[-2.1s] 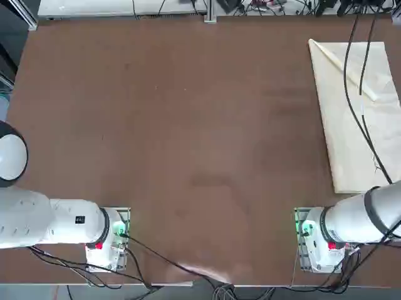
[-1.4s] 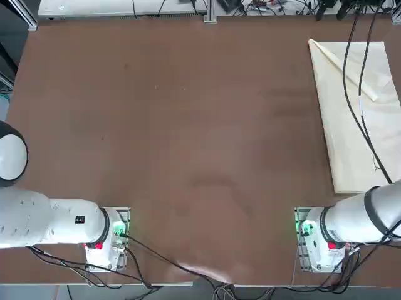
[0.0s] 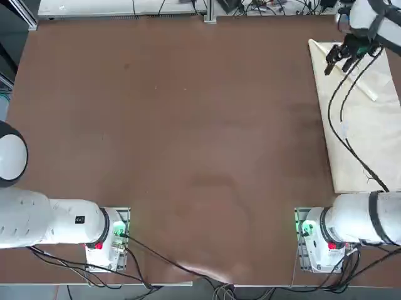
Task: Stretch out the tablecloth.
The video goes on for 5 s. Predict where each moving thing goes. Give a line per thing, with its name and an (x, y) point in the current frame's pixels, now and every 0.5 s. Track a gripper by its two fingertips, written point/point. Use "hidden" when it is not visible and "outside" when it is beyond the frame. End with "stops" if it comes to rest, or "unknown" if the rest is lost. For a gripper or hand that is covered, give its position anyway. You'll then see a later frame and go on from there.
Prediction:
right gripper: (326, 74)/(344, 71) (340, 80)/(354, 78) (353, 86)/(363, 84) (363, 90)/(370, 90) (364, 90)/(370, 92) (365, 92)/(371, 94) (368, 98)/(374, 101) (368, 99)/(374, 102) (367, 98)/(372, 100) (367, 97)/(369, 98) (364, 95)/(366, 96)

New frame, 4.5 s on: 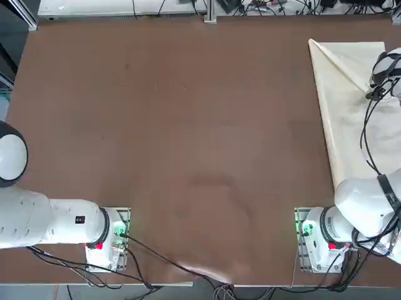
cream tablecloth: (363, 118) (363, 118) (363, 118) (363, 118) (362, 118) (361, 117) (361, 117) (359, 116) (356, 116) (352, 115) (348, 115)
right gripper: (367, 97)/(369, 98) (364, 95)/(366, 96) (362, 93)/(364, 95) (354, 92)/(356, 93) (341, 88)/(343, 89) (329, 82)/(331, 83) (316, 80)/(318, 81) (304, 75)/(306, 76) (293, 72)/(295, 74) (282, 71)/(284, 72) (272, 69)/(273, 70)

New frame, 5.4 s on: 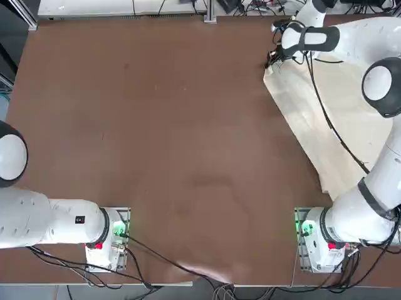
cream tablecloth: (345, 115) (340, 117) (335, 118) (332, 118) (330, 118) (326, 119) (323, 119) stops
right gripper: (265, 67)/(266, 68) (260, 63)/(262, 64) (256, 59)/(258, 60) (250, 58)/(252, 59) (245, 56)/(247, 58) (242, 53)/(244, 54) (241, 51)/(242, 52) (241, 50)/(243, 52) (241, 49)/(243, 50) (242, 47)/(243, 49) (242, 45)/(245, 48)

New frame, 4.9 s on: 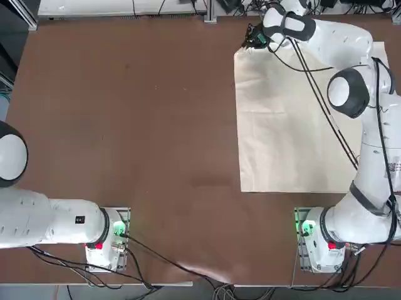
right gripper: (242, 46)/(244, 47) (241, 41)/(248, 50) (240, 38)/(250, 51) (247, 39)/(259, 50) (258, 56)/(268, 62) (268, 73)/(276, 76) (275, 84)/(281, 87) (280, 87)/(285, 89) (281, 89)/(285, 91) (280, 90)/(284, 92) (277, 91)/(281, 92)

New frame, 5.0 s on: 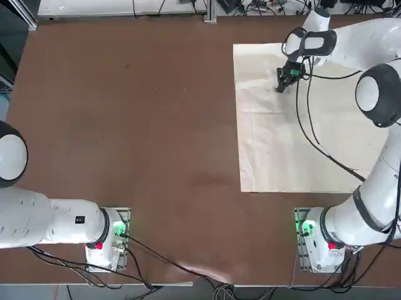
right gripper: (277, 91)/(281, 92) (272, 89)/(276, 91) (267, 88)/(271, 89) (260, 85)/(263, 87) (253, 84)/(256, 86) (247, 82)/(250, 84) (242, 82)/(245, 84) (237, 75)/(241, 77) (235, 63)/(241, 66) (247, 39)/(261, 45) (266, 24)/(283, 26)

